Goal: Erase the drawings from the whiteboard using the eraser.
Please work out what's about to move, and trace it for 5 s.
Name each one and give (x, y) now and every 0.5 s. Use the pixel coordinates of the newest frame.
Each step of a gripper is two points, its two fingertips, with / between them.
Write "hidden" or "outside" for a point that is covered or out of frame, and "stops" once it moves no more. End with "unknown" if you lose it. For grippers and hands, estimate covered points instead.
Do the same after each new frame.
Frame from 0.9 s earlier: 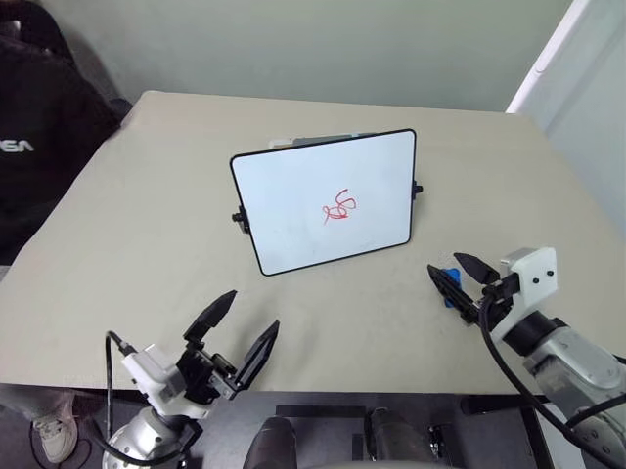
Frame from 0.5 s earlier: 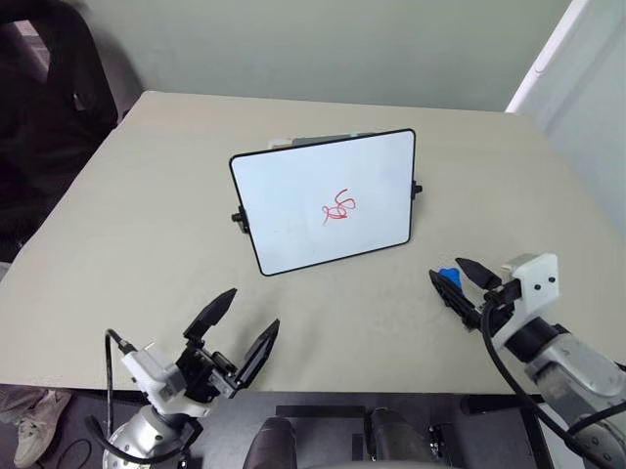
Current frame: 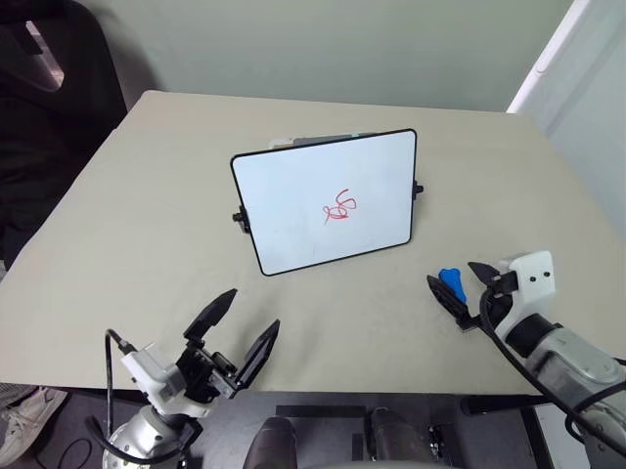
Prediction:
blue bone-shaped eraser: (453, 287) (453, 287) (453, 287) (421, 245) (378, 217) (358, 207) (348, 220) (350, 215) (360, 213) (361, 205) (362, 215)
right gripper: (426, 276)/(468, 262) (438, 289)/(474, 278) (445, 293)/(467, 283) (416, 254)/(432, 246) (374, 226)/(389, 218) (355, 215)/(369, 207) (346, 228)/(358, 218) (349, 223)/(360, 212) (358, 221)/(370, 210) (359, 213)/(369, 201) (358, 221)/(367, 208)

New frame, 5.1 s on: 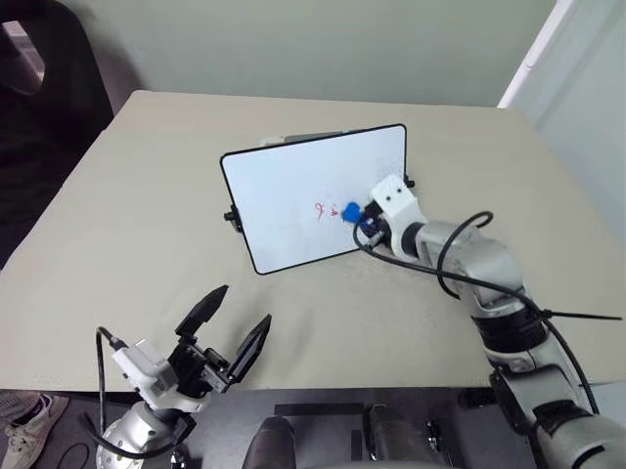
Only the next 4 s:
blue bone-shaped eraser: (362, 220) (344, 205) (343, 228) (335, 228) (329, 228) (326, 230) (325, 231) (330, 186) (405, 217)
left gripper: (228, 284)/(271, 314) (224, 281)/(267, 310) (221, 281)/(264, 309) (215, 279)/(258, 305) (208, 277)/(252, 302) (209, 278)/(252, 304) (209, 279)/(252, 305) (209, 276)/(253, 301) (220, 284)/(262, 312)
right gripper: (358, 225)/(367, 211) (341, 212)/(350, 198) (339, 232)/(345, 218) (332, 232)/(338, 218) (326, 233)/(332, 218) (324, 235)/(330, 221) (322, 235)/(329, 221) (326, 192)/(335, 179) (401, 225)/(412, 211)

